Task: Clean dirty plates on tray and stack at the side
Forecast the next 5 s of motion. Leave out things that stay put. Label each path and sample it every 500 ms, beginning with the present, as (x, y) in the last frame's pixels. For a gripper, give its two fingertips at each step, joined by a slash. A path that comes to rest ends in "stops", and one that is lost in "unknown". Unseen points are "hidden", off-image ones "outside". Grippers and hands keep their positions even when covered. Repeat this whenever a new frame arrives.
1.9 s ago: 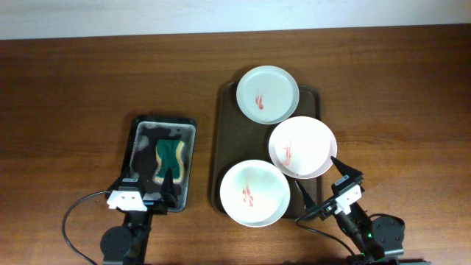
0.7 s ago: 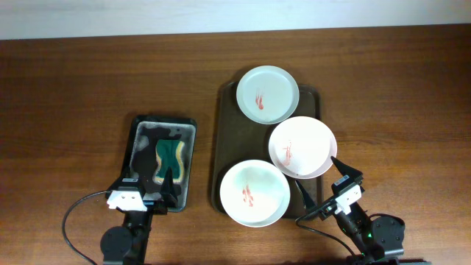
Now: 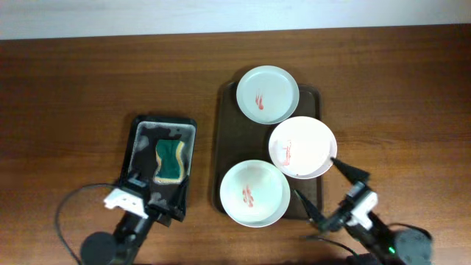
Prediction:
green and yellow sponge: (169, 161) (169, 161) (169, 161) (169, 161) (169, 161) (174, 171) (175, 167) (220, 169) (245, 169) (238, 164) (248, 167)
white plate: (255, 193) (255, 193) (255, 193) (255, 193) (255, 193) (255, 193) (250, 188) (252, 181) (254, 176) (253, 174) (253, 169)
pale pink plate: (302, 147) (302, 147) (302, 147) (302, 147) (302, 147) (302, 147) (302, 147) (307, 143) (312, 139) stops
robot's left gripper: (149, 161)/(187, 176) (141, 140)/(182, 152) (138, 156)/(176, 163) (152, 171)/(186, 172) (156, 165)/(180, 159) (163, 168)/(184, 164) (171, 149)/(171, 149) (212, 154)/(212, 154) (267, 167)/(267, 167) (242, 160)/(242, 160) (266, 166)/(266, 166)
robot's right gripper: (298, 190)/(331, 159) (299, 194)/(325, 151) (307, 221)/(337, 178) (303, 183)/(334, 179) (274, 194)/(298, 189) (280, 195)/(306, 190) (286, 193)/(301, 193) (286, 178)/(286, 178) (289, 176)/(289, 177) (285, 177)/(285, 177) (287, 173)/(287, 173)

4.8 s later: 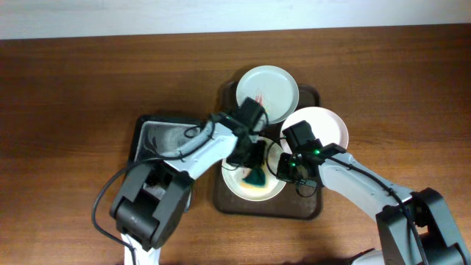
green and yellow sponge: (255, 168) (239, 166) (238, 155) (219, 161) (191, 173) (169, 182) (173, 179) stops
white plate: (255, 169) (251, 169) (252, 168) (259, 166) (267, 164) (272, 161) (267, 155) (269, 150) (321, 135) (396, 129) (393, 145)
robot's left gripper: (262, 164)/(262, 164) (249, 170)/(249, 170) (237, 144)/(237, 144) (251, 159)/(251, 159) (215, 149)/(215, 149) (163, 172)/(163, 172) (153, 179)/(185, 173) stops
robot's right gripper: (286, 174)/(286, 174) (283, 174)/(283, 174) (284, 173)/(284, 174) (285, 173)/(285, 173) (285, 176)/(285, 176) (305, 156)/(305, 156) (291, 156)/(291, 156) (296, 151)/(296, 151) (293, 156)/(293, 156) (419, 162)/(422, 166) (340, 138)/(350, 140)

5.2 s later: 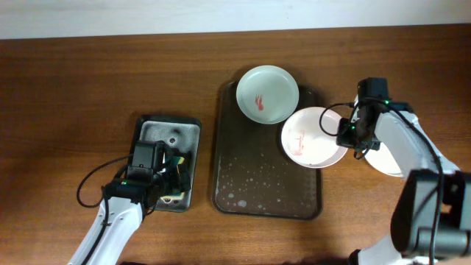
green and yellow sponge: (173, 179) (173, 179) (174, 180) (173, 172) (174, 157) (213, 150) (256, 155) (253, 163) (258, 159) (259, 170) (209, 161)
pale pink plate: (315, 137) (266, 169) (269, 172) (269, 172) (269, 172) (271, 170) (270, 168) (265, 167) (269, 165) (271, 168) (274, 162)
robot's left gripper: (152, 181)/(186, 175) (151, 166)/(188, 163) (168, 178)/(178, 176) (163, 169)/(181, 166) (175, 182)/(175, 182) (211, 148)/(211, 148) (265, 165)/(265, 165) (244, 168)/(244, 168) (266, 161)/(266, 161) (252, 177)/(252, 177) (214, 152)/(214, 152)
robot's right gripper: (347, 143)/(347, 143) (299, 174)/(300, 174) (298, 159)/(315, 158) (297, 163)/(314, 161) (297, 163)/(314, 161) (298, 165)/(308, 165) (298, 167)/(298, 167) (295, 170)/(295, 170) (300, 171)/(301, 171) (299, 171)/(299, 171) (310, 169)/(310, 169)

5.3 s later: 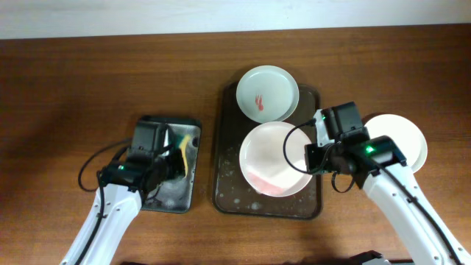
green and yellow sponge: (179, 156) (173, 169) (177, 170) (200, 160) (234, 150) (244, 167) (214, 162) (171, 164) (179, 166) (199, 163) (226, 160)
pale pink plate: (277, 159) (272, 160) (266, 158) (263, 160) (258, 163) (259, 163) (263, 163) (269, 159) (263, 152) (264, 176) (262, 176)
robot's left gripper: (176, 162)/(176, 162) (170, 177)/(181, 174) (163, 175)/(179, 171) (178, 175)/(178, 175) (249, 160)/(249, 160) (232, 175)/(232, 175) (212, 159)/(212, 159) (173, 174)/(173, 174) (179, 173)/(179, 173) (193, 167)/(193, 167) (224, 168)/(224, 168)
robot's right gripper: (313, 157)/(313, 157) (305, 157)/(305, 157) (305, 158)/(305, 158) (292, 163)/(292, 163) (290, 167)/(290, 167) (287, 169)/(287, 169) (295, 161)/(296, 161) (301, 152)/(301, 152) (297, 157)/(297, 157) (290, 171)/(309, 171) (291, 172)/(291, 172)

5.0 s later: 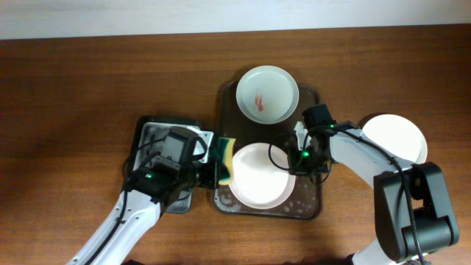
green and yellow sponge: (226, 160) (245, 162) (225, 159) (189, 160) (174, 163) stops
pale pink plate: (262, 176) (265, 167) (268, 165) (265, 159) (265, 150) (268, 147) (299, 138) (356, 126) (375, 135) (394, 144) (394, 144)
pale blue plate: (267, 94) (267, 94) (267, 94) (267, 94) (267, 94) (267, 94) (267, 94) (268, 97) (268, 104) (269, 111) (269, 159)
robot's left gripper: (224, 168)/(224, 168) (257, 175)/(257, 175) (234, 161)/(234, 161) (170, 159)/(170, 159) (173, 168)/(173, 168) (174, 168)/(174, 168) (175, 168)/(175, 168) stops
robot's right gripper: (291, 172)/(291, 172) (296, 172)/(296, 172) (295, 174)/(296, 174) (295, 154)/(296, 154) (292, 148)/(292, 148) (294, 146)/(294, 146) (314, 149)/(314, 149) (412, 160)/(412, 160) (326, 109)/(343, 113) (298, 106)/(298, 106) (310, 163)/(310, 163)

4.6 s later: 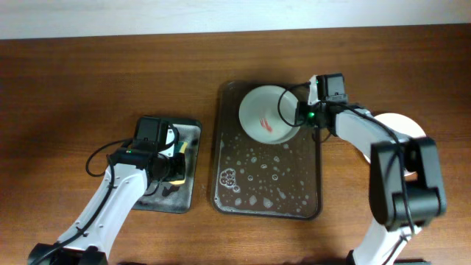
green and yellow sponge: (177, 163) (177, 165) (177, 158) (177, 173) (224, 147) (263, 163) (256, 161) (249, 158) (237, 156) (185, 159) (175, 160)
pale blue plate: (270, 115) (269, 170) (259, 170) (259, 170) (258, 165) (264, 163) (263, 163) (263, 163) (262, 165) (273, 165) (275, 154)
robot's left gripper: (177, 169)/(177, 169) (177, 170)/(177, 170) (176, 165)/(176, 165) (178, 180)/(178, 180) (220, 153)/(220, 153) (264, 169)/(264, 169) (231, 164)/(231, 164) (276, 165)/(276, 165) (230, 163)/(230, 163) (176, 160)/(176, 160) (183, 158)/(183, 158)
robot's right gripper: (300, 115)/(301, 115) (300, 176)/(300, 176) (287, 163)/(303, 160) (287, 166)/(307, 163) (288, 165)/(288, 165) (294, 166)/(295, 166) (290, 169)/(291, 169) (297, 167)/(297, 167) (291, 169)/(291, 169) (304, 166)/(304, 166) (312, 149)/(312, 148)

